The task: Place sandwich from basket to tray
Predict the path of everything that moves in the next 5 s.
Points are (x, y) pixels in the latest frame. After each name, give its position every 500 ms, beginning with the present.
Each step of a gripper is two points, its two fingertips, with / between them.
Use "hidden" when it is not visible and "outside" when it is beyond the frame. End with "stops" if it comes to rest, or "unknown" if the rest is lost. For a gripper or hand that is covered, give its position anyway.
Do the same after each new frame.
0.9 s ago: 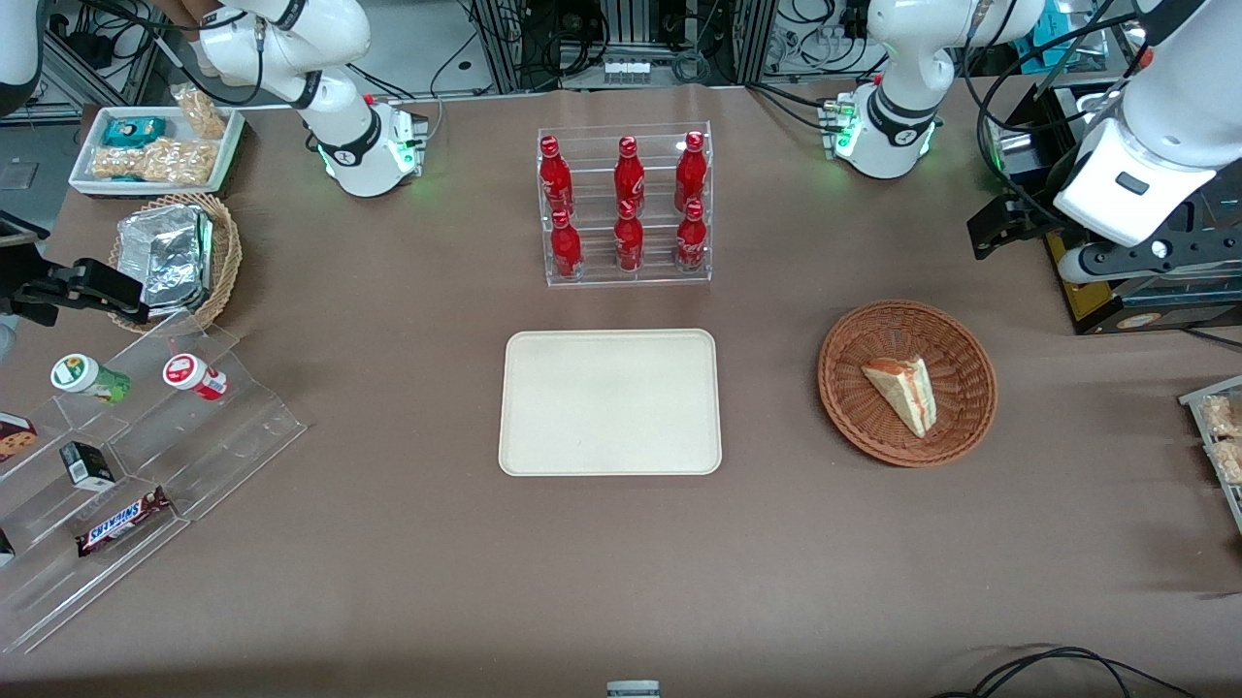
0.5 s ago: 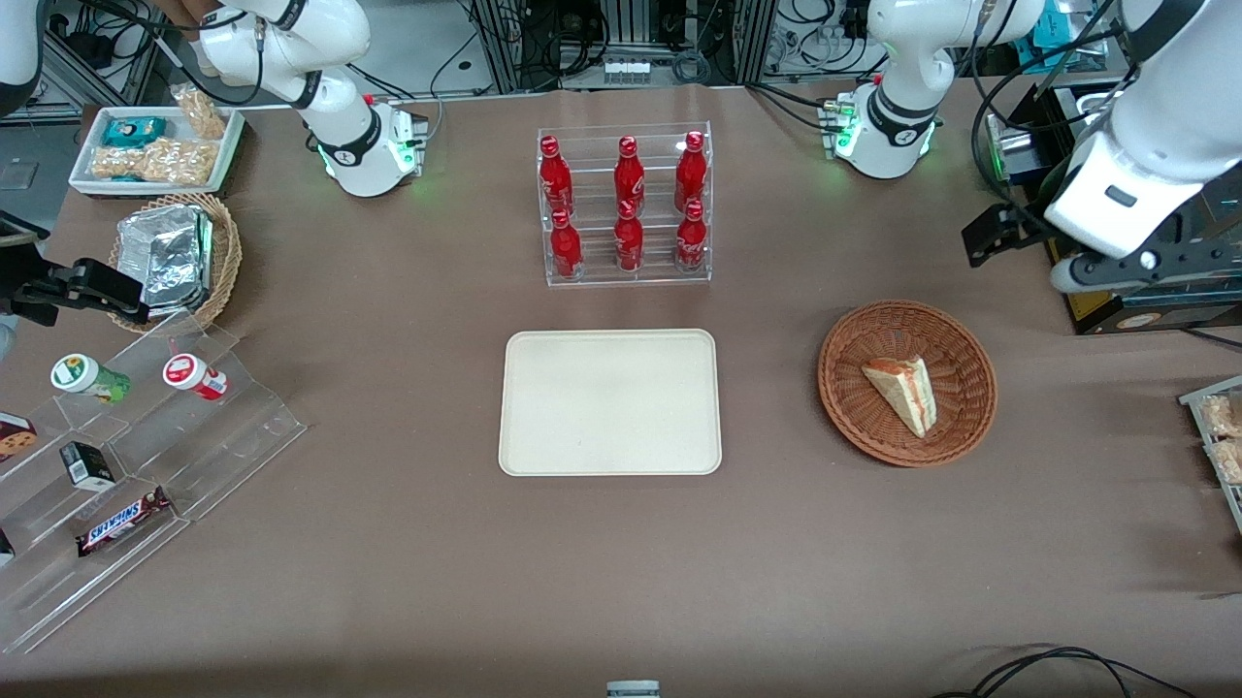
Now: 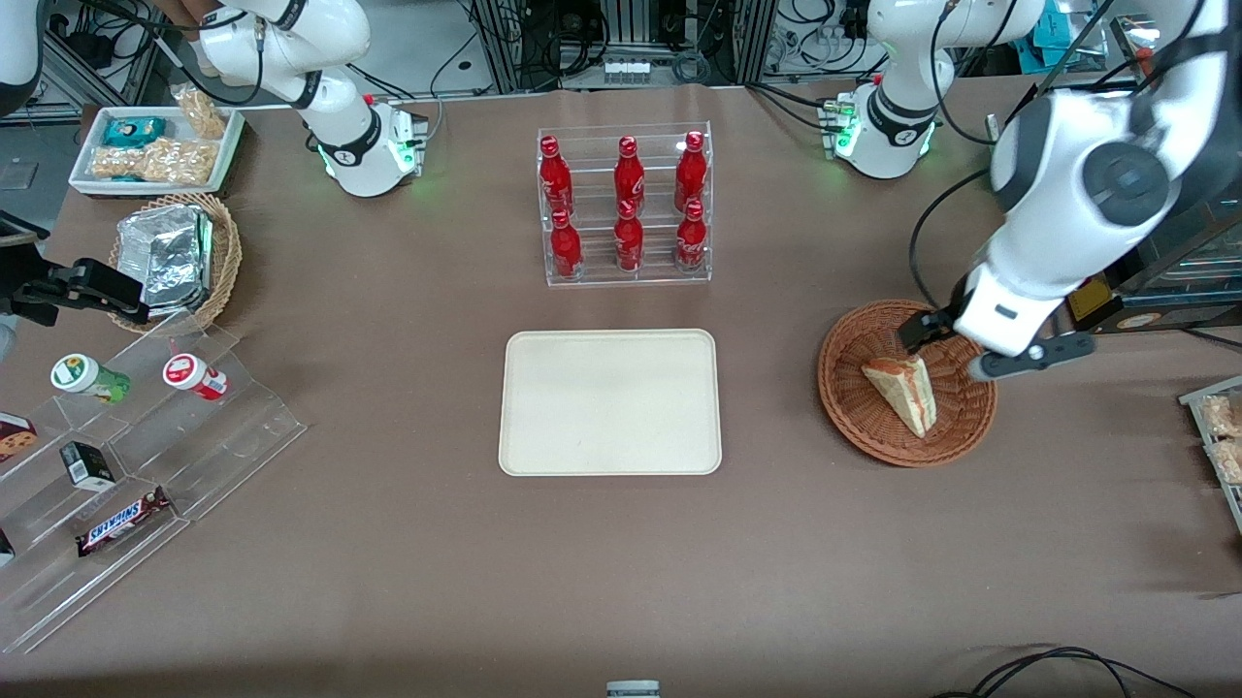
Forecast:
triangular sandwich: (902, 392) (902, 392) (902, 392) (902, 392) (894, 398) (806, 406) (704, 406) (660, 401) (619, 396) stops
gripper: (910, 350)/(971, 334) (888, 365)/(931, 334) (895, 374)/(932, 339) (884, 381)/(918, 349) (897, 387)/(910, 374) (809, 380)/(820, 374) (667, 362)/(675, 360) (638, 361)/(646, 360) (615, 366)/(632, 364) (632, 393)/(688, 379) (807, 360)/(876, 341)

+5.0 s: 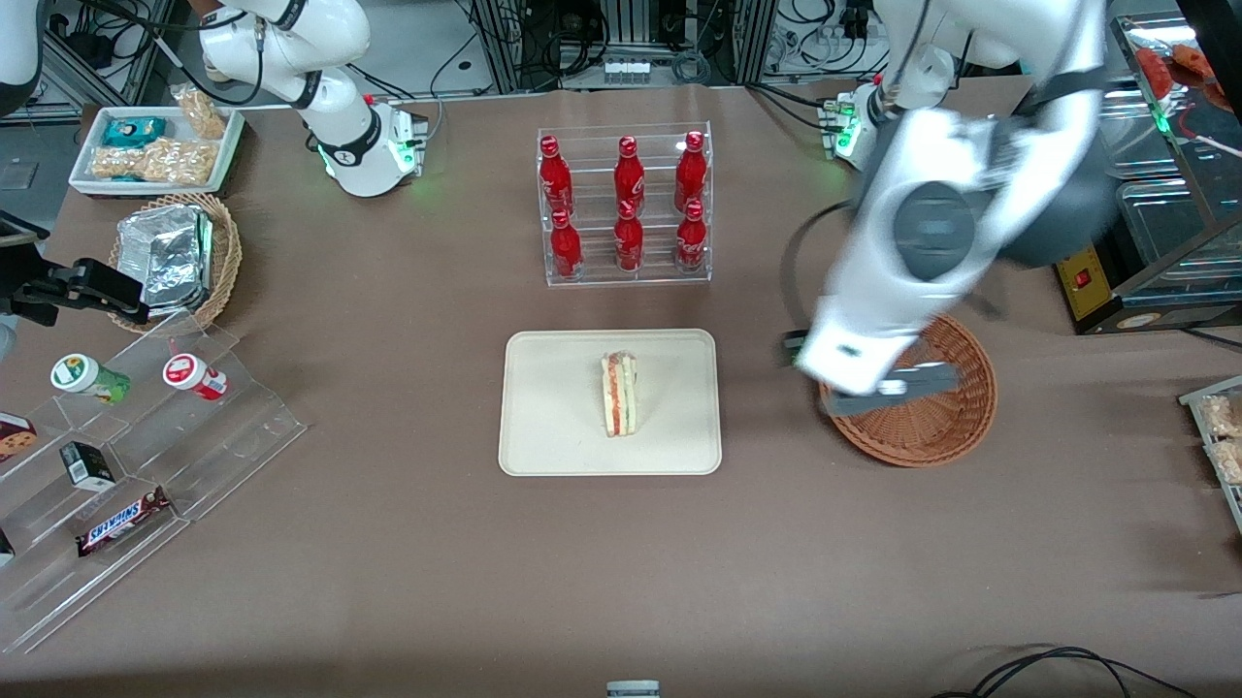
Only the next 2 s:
gripper: (804, 360)/(872, 342) (959, 310)/(1033, 290) (1032, 274)/(1109, 254) (999, 238)/(1079, 222) (985, 230)/(1064, 215)

